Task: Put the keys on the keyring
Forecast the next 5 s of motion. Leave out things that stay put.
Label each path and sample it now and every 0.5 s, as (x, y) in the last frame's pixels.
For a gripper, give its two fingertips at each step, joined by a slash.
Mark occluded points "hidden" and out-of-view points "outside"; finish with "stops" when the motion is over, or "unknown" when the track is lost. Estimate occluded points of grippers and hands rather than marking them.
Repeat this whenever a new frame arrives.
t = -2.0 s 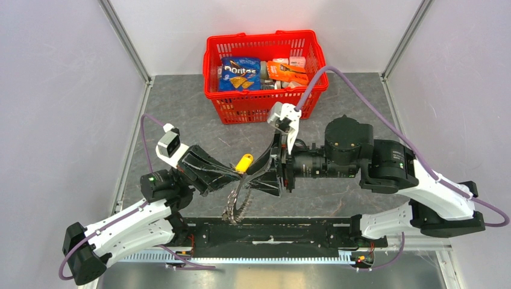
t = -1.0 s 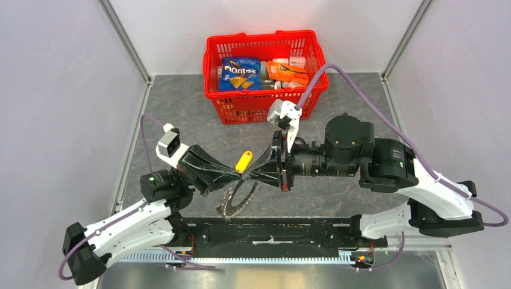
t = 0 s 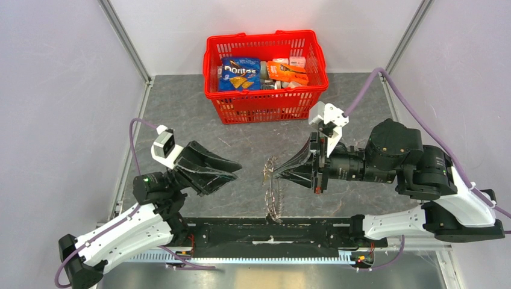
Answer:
large metal keyring disc: (272, 190) (268, 191) (255, 190) (251, 189) (255, 190) (253, 192) (252, 188) (255, 184) (255, 184) (253, 179) (256, 176)
key with yellow tag: (267, 174) (263, 177) (255, 177) (255, 174) (258, 169) (256, 172) (252, 174) (252, 175) (251, 176) (250, 175) (253, 172)
robot's left gripper: (241, 165)/(237, 174) (252, 159)/(248, 172) (253, 163)/(250, 178) (254, 164)/(252, 176) (255, 170)/(255, 170) (252, 173)/(252, 173) (251, 174)/(251, 174) (251, 173)/(251, 173) (249, 174)/(249, 174) (247, 174)/(247, 174) (249, 169)/(248, 173)
robot's right gripper: (273, 172)/(273, 172) (267, 177)/(267, 177) (261, 172)/(261, 172) (259, 172)/(259, 172) (259, 171)/(259, 171) (259, 170)/(259, 170) (256, 165)/(256, 165) (257, 163)/(257, 163) (252, 161)/(252, 161) (248, 157)/(248, 157) (253, 156)/(253, 156)

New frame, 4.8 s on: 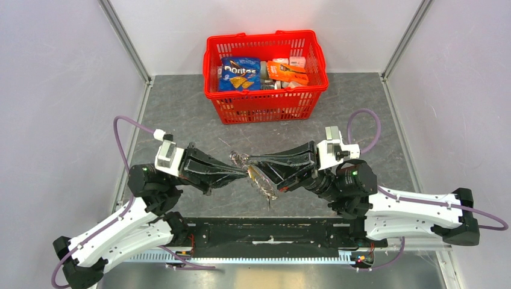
large metal keyring disc: (254, 176) (259, 176) (261, 176) (257, 184) (255, 184) (255, 184) (255, 183) (255, 181) (258, 184) (263, 191) (263, 196)
key with yellow tag: (251, 173) (257, 171) (258, 172) (253, 175) (253, 175) (253, 174) (253, 174) (253, 172) (257, 172) (260, 179) (260, 186)
robot's left gripper: (248, 172)/(248, 172) (243, 164)/(241, 181) (242, 155)/(240, 174) (249, 151)/(246, 170) (251, 153)/(249, 166) (251, 156)/(249, 168) (254, 157)/(252, 166) (253, 162)/(253, 162) (257, 165)/(257, 165) (262, 173)/(262, 173) (265, 180)/(265, 180)
robot's right gripper: (249, 156)/(249, 156) (264, 153)/(264, 153) (261, 158)/(261, 158) (256, 164)/(256, 164) (256, 164)/(256, 164) (256, 163)/(256, 163) (254, 162)/(254, 162) (255, 161)/(255, 161) (262, 165)/(262, 157) (285, 164)/(286, 153) (267, 194)/(268, 185)

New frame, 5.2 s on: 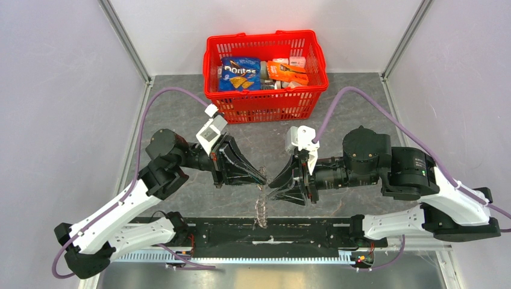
robot's left gripper: (266, 181)/(266, 181) (265, 181)/(265, 181) (265, 180)/(265, 180) (265, 180)/(265, 180) (265, 180)/(265, 180) (265, 180)/(265, 180) (266, 178)/(266, 178) (266, 178)/(266, 178) (266, 177)/(266, 177) (261, 177)/(259, 181) (253, 174)/(250, 184)
robot's right gripper: (268, 196)/(269, 186) (269, 190)/(270, 182) (267, 187)/(267, 180) (265, 186)/(266, 182) (265, 187)/(266, 180) (265, 188)/(266, 181) (267, 189)/(268, 182) (262, 187)/(263, 184) (263, 183)/(263, 183) (263, 181)/(263, 181) (271, 179)/(271, 179)

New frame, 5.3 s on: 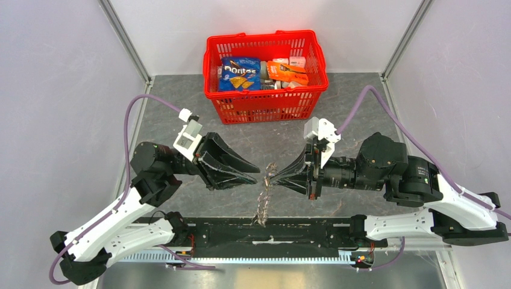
large metal keyring disc: (265, 195) (267, 193) (263, 193) (261, 192) (261, 191) (261, 189) stops
key with yellow tag: (267, 182) (265, 180) (262, 179) (261, 178) (261, 177) (261, 177) (261, 176) stops
robot's right gripper: (270, 179)/(270, 179) (269, 178)/(269, 178) (266, 176)/(266, 176) (262, 176)/(262, 176) (262, 176)/(262, 176) (265, 172)/(265, 172) (265, 172)/(265, 172) stops

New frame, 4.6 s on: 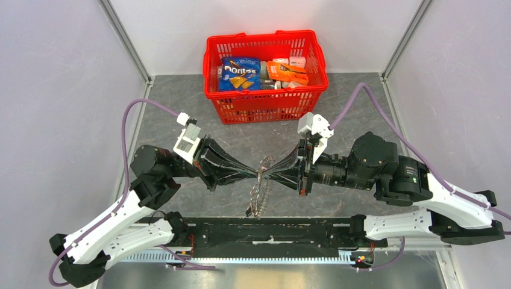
large metal keyring disc: (260, 187) (259, 186) (257, 185) (256, 183) (256, 181) (258, 179) (262, 179) (264, 176) (270, 175) (276, 175) (283, 176)
key with yellow tag: (259, 175) (258, 172) (255, 169) (251, 166) (249, 165) (248, 166) (251, 165) (258, 163) hidden hidden hidden
robot's left gripper: (258, 173)/(258, 173) (258, 173)/(258, 173) (257, 173)/(257, 173) (257, 173)/(257, 173) (255, 171)/(255, 171) (253, 172)/(253, 172) (257, 172)/(257, 172) (260, 167)/(258, 176) (256, 166)/(253, 186) (248, 164)/(248, 184) (245, 162)/(247, 180)
robot's right gripper: (262, 173)/(262, 173) (260, 172)/(260, 172) (258, 169)/(258, 169) (258, 167)/(258, 167) (256, 165)/(256, 165) (253, 163)/(253, 163) (248, 158)/(248, 158) (260, 154)/(260, 154) (279, 142)/(279, 142) (276, 152)/(276, 152) (292, 163)/(292, 163)

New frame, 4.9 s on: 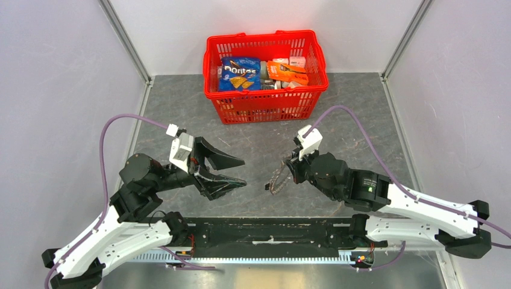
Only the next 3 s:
large metal keyring disc: (281, 175) (294, 187) (291, 198) (277, 182) stops
robot's left gripper: (246, 162)/(247, 180) (246, 160)/(249, 178) (246, 159)/(249, 176) (243, 161)/(247, 178) (240, 161)/(244, 178) (238, 154)/(247, 173) (228, 138)/(244, 153)
robot's right gripper: (285, 158)/(285, 158) (297, 174)/(297, 174) (289, 177)/(289, 177) (271, 159)/(271, 159) (264, 160)/(276, 157) (269, 125)/(292, 121) (291, 121)/(316, 117)

